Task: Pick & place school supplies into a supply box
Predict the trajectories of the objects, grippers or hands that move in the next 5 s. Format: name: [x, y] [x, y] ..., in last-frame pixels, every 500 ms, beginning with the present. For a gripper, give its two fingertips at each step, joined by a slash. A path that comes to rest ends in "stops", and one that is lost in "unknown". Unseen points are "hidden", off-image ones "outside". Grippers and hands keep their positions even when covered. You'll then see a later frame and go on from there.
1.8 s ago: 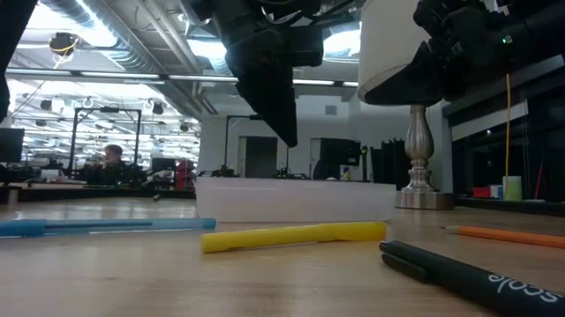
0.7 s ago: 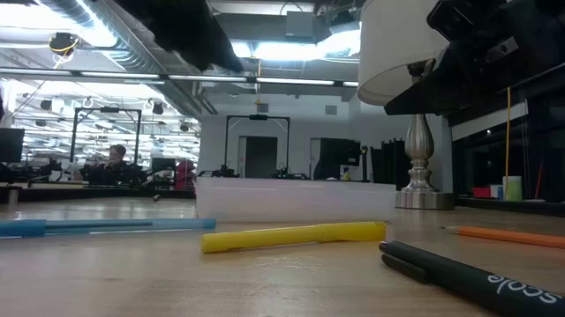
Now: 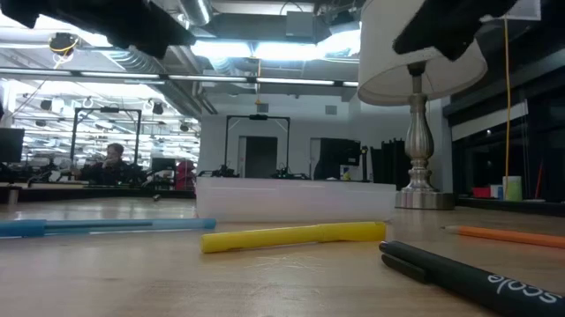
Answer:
robot's left gripper: [193, 39]/[193, 39] [196, 40]/[196, 40] [196, 41]/[196, 41] [196, 41]/[196, 41] [196, 41]/[196, 41] [195, 44]/[195, 44] [195, 46]/[195, 46] [193, 51]/[193, 51] [192, 54]/[192, 54] stops
robot's right gripper: [397, 49]/[397, 50] [485, 79]/[485, 79] outside outside outside outside outside outside outside outside outside

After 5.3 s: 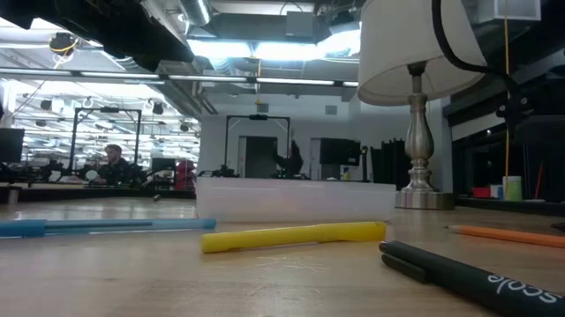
slim black pen: [560, 227] [533, 175] [507, 124] [452, 108] [395, 97] [358, 80] [329, 86] [299, 112] [298, 142] [296, 175] hidden
robot's right gripper: outside outside [542, 143]/[542, 143] [441, 107]/[441, 109] [369, 70]/[368, 72] [343, 65]/[343, 66] [310, 44]/[309, 45] [273, 99]/[273, 100] [270, 129]/[270, 129] [273, 175]/[273, 175] [272, 176]/[272, 176]

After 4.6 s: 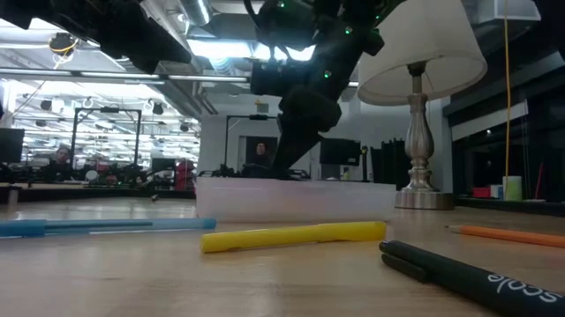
robot's left gripper: [189, 57]/[189, 57] [189, 57]/[189, 57] [180, 63]/[180, 63] [171, 53]/[171, 53] [152, 48]/[152, 48] [153, 47]/[153, 47] [161, 53]/[161, 52] stops
robot's right gripper: [272, 176]/[272, 176] [272, 176]/[272, 176] [273, 176]/[273, 175] [305, 131]/[304, 131] [400, 104]/[399, 105] [494, 103]/[494, 103] outside outside outside [563, 161]/[562, 166] outside

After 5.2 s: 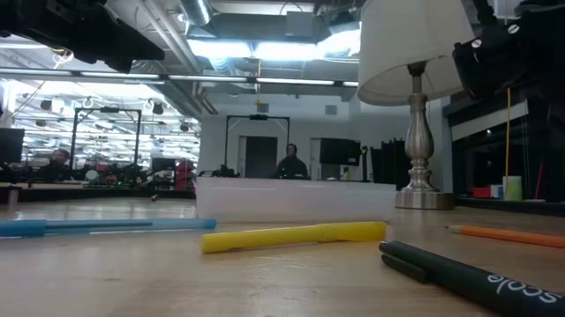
orange pencil: [512, 236] [512, 236] [512, 236] [510, 237] [507, 238] [508, 240] [520, 262] [531, 285] [546, 290] stops
black marker with white lettering: [479, 284] [479, 284] [479, 284] [479, 284] [479, 284] [479, 284] [473, 284] [467, 284] stops

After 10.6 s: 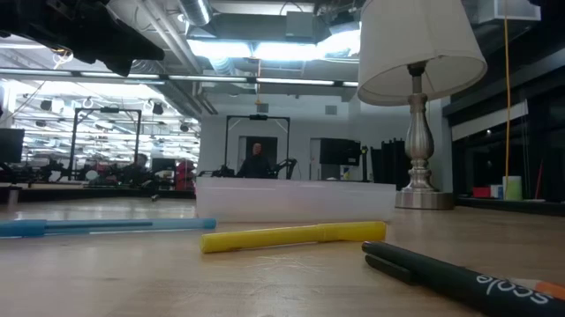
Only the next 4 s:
orange pencil: [546, 290] [546, 290] [553, 295] [481, 309] [521, 242] [481, 93] [436, 5] [416, 25] [385, 48]
black marker with white lettering: [466, 284] [466, 284] [466, 284] [325, 295] stops
robot's left gripper: [162, 54]/[162, 53] [162, 54]/[162, 53] [162, 54]/[162, 53] [162, 54]/[162, 53] [162, 54]/[162, 53] [162, 53]/[162, 53] [156, 49]/[156, 48] [147, 43]/[147, 42] [144, 40]/[144, 40]
robot's right gripper: outside outside outside outside outside outside outside [413, 76]/[413, 76] [374, 48]/[375, 50]

